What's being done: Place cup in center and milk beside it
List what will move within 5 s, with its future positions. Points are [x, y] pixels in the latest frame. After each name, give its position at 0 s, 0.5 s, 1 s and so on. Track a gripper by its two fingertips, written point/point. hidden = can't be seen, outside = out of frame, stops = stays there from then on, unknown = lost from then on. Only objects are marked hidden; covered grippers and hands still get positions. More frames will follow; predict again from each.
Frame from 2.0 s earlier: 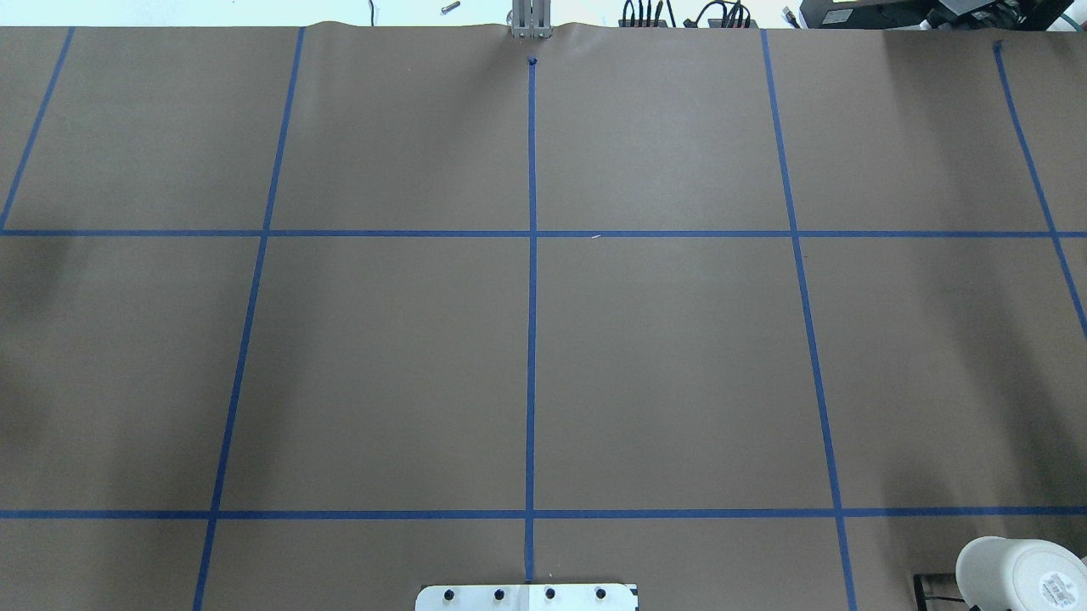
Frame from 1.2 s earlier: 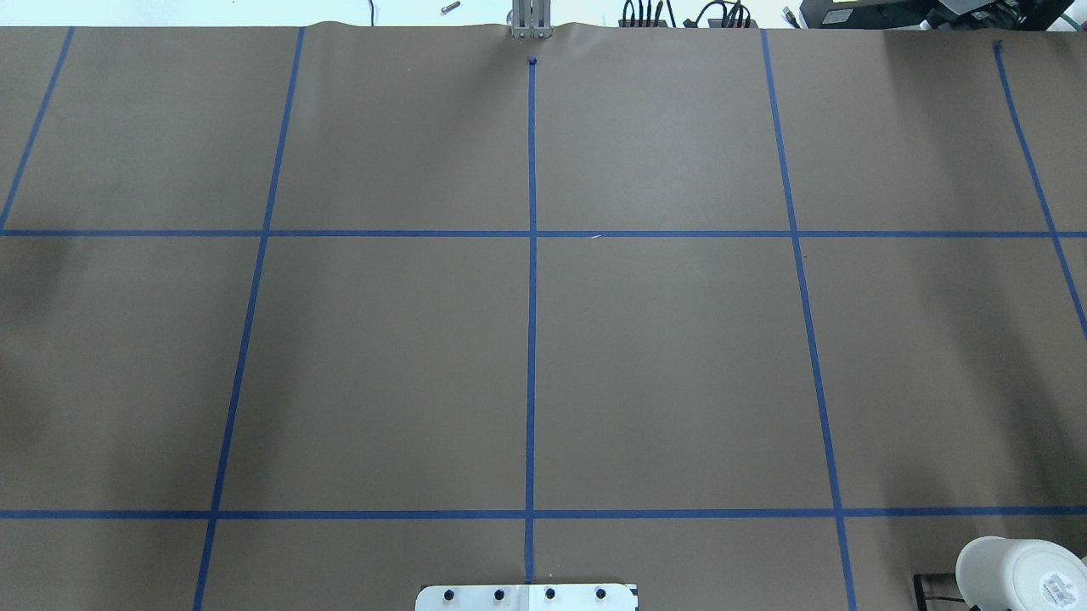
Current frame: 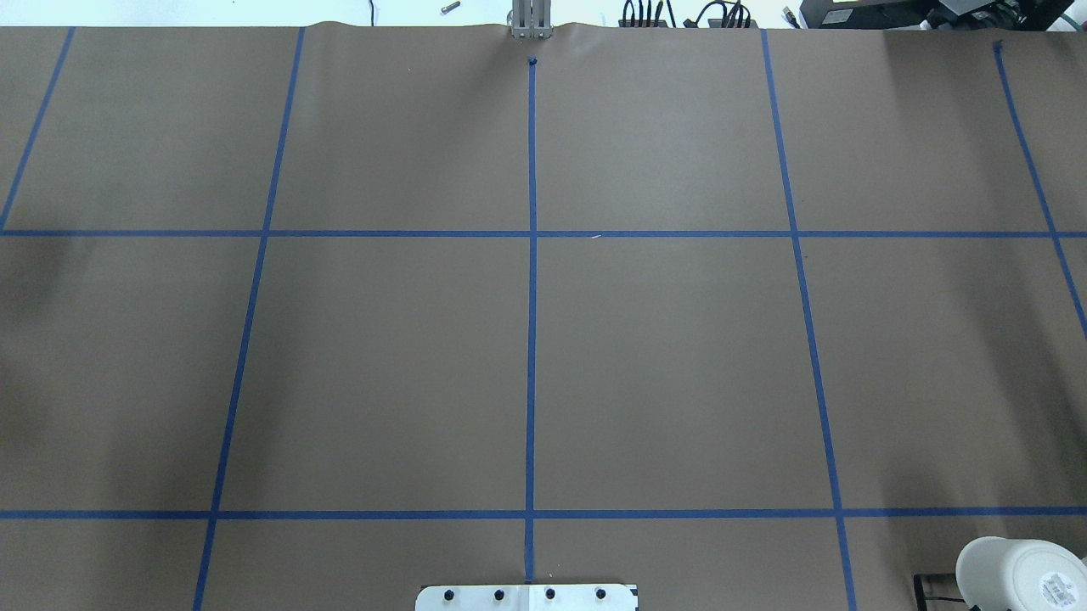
white mug: hidden hidden hidden hidden hidden hidden hidden hidden [716, 219] [583, 245] [539, 257]
robot's right gripper: outside outside outside outside outside outside outside [992, 188]/[995, 188] [721, 221]/[725, 222] [595, 250]/[598, 251] [564, 261]/[567, 263]

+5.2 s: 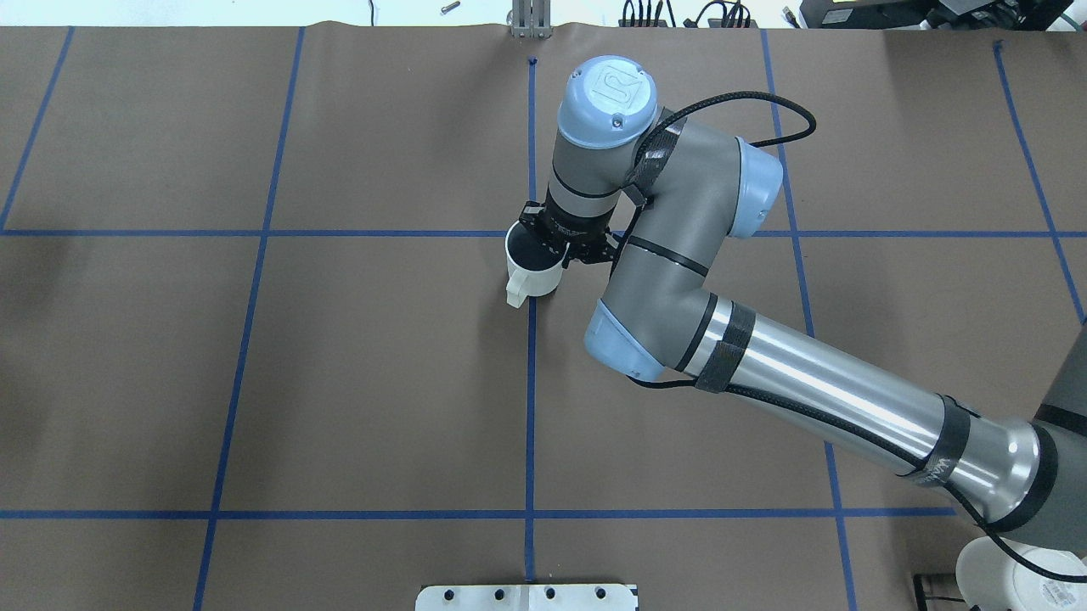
robot's right gripper: [563, 261]/[566, 262] [551, 255]/[572, 263] [552, 205]/[611, 232] [576, 204]/[636, 231] [587, 210]/[647, 236] [593, 216]/[652, 242] [591, 220]/[651, 246] [590, 223]/[649, 248] [602, 225]/[661, 250] [683, 220]/[745, 240] [844, 210]/[912, 225]

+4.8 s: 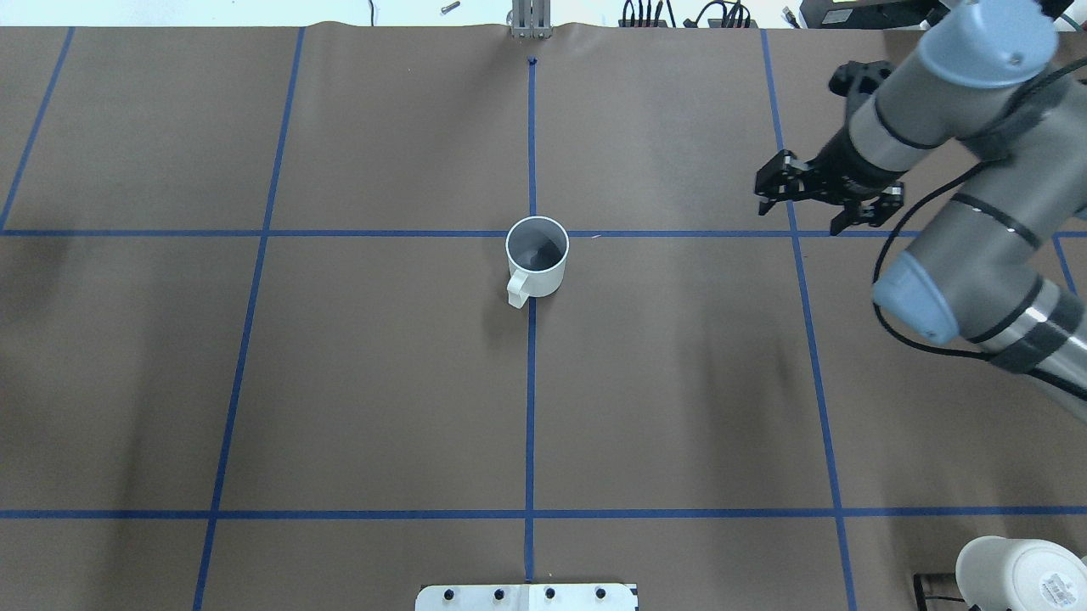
blue and white milk carton: hidden hidden [2, 289] [113, 225] [255, 185] [404, 189] [446, 195] [455, 202] stops
robot's left gripper: outside outside outside outside/[16, 165] [239, 141]/[291, 140] [384, 152]/[433, 155] [424, 161]/[471, 162] [429, 166]/[477, 166] [431, 171]/[480, 170] [422, 164]/[493, 163] [372, 114]/[449, 112]
robot's right gripper: [766, 211]/[831, 229] [874, 211]/[943, 225] [879, 206]/[950, 220] [906, 189]/[977, 205] [940, 177]/[1014, 194] [971, 178]/[1048, 192] [974, 179]/[1050, 193] [973, 179]/[1050, 193] [973, 178]/[1050, 192] [969, 179]/[1045, 192] [963, 181]/[1039, 193]

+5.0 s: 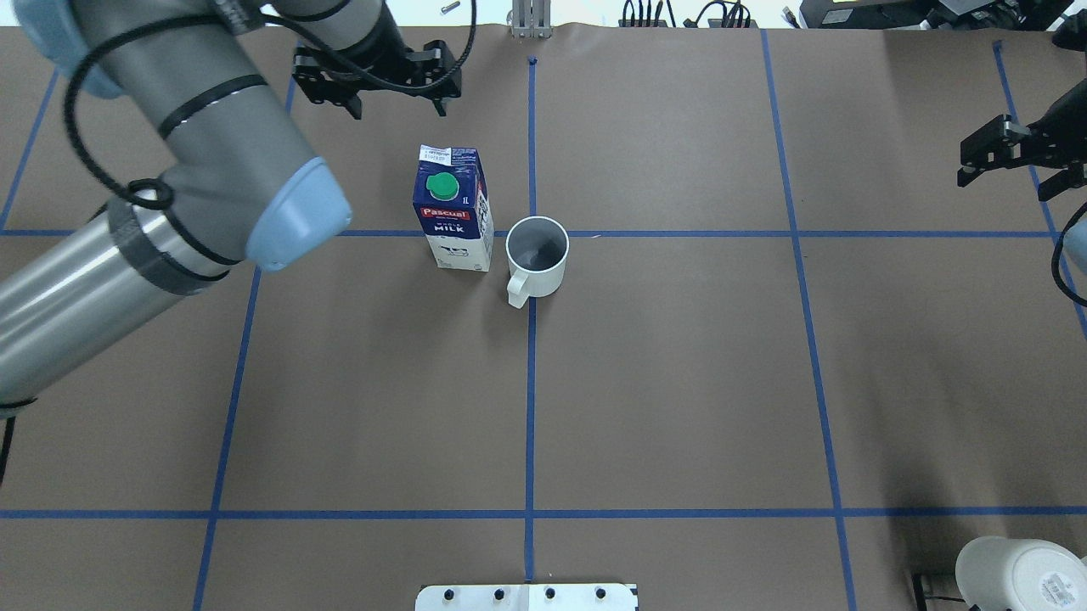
robot's left gripper: [358, 113]/[436, 111] [156, 100]/[237, 117] outside/[21, 121] outside outside outside outside outside stops
robot's right gripper: [964, 181]/[1039, 193] [996, 188]/[1072, 193] [1026, 190]/outside [1064, 184]/outside outside outside outside outside outside outside [1079, 238]/outside

